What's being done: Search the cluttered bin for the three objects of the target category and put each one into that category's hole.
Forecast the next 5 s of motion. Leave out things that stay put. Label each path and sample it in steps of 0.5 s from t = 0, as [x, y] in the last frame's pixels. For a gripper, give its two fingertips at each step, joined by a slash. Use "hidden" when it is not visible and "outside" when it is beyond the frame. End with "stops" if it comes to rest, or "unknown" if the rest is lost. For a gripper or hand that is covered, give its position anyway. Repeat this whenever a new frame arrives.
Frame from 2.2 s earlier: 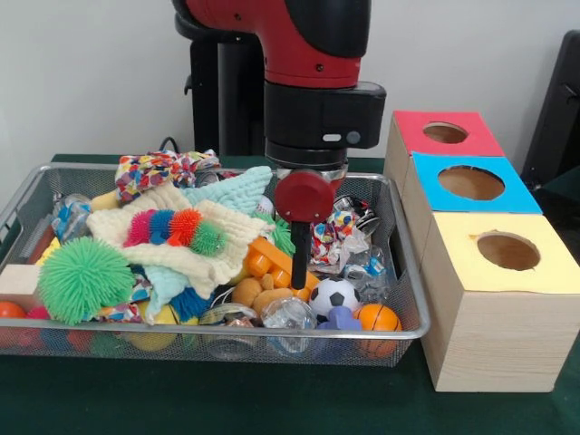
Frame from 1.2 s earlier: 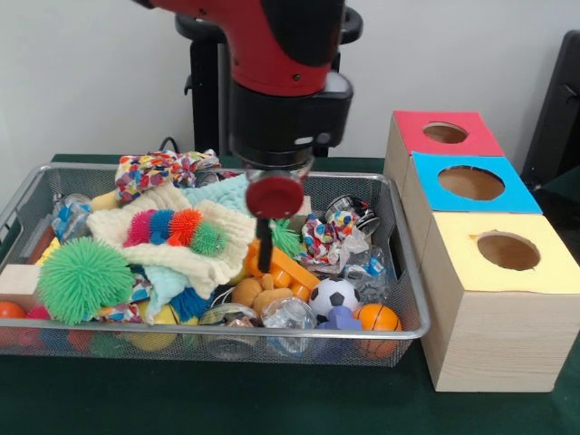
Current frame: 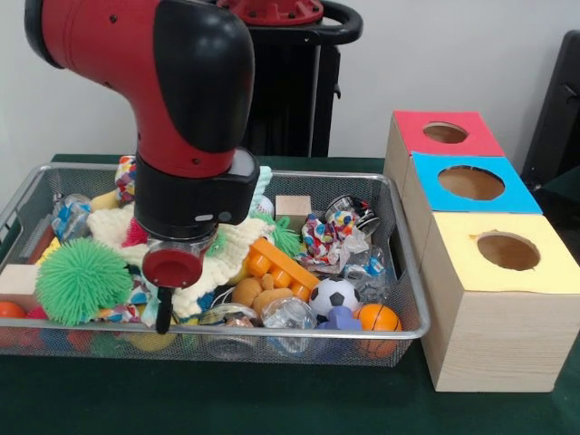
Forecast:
gripper: [160, 317]/[161, 290] [168, 305]/[167, 277] [184, 292]/[181, 264] [192, 289]/[190, 263] [215, 290]/[211, 264] [255, 289]/[250, 264] [272, 290]/[267, 266] [257, 296]/[255, 273] [242, 296]/[241, 274] [218, 297]/[220, 276] [211, 296]/[214, 275]

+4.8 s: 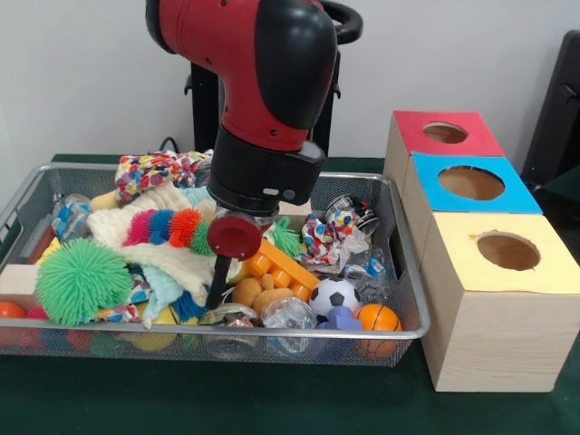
brown plush teddy bear: [261, 295] [261, 295] [261, 295] [261, 295] [261, 294] [260, 293] [265, 288] [279, 281] [286, 276] [290, 276] [291, 276]
orange building block: [282, 268] [282, 268] [282, 268] [282, 268] [283, 269] [282, 270] [286, 266] [294, 256] [299, 249] [300, 245] [299, 245]
gripper: [210, 296]/[213, 275] [215, 297]/[218, 277] [228, 303]/[230, 283] [256, 315]/[255, 295] [257, 317]/[256, 299] [247, 315]/[248, 298] [250, 306]/[251, 289] [269, 292]/[268, 276] [277, 286]/[276, 270] [283, 285]/[282, 269] [291, 280]/[289, 265]

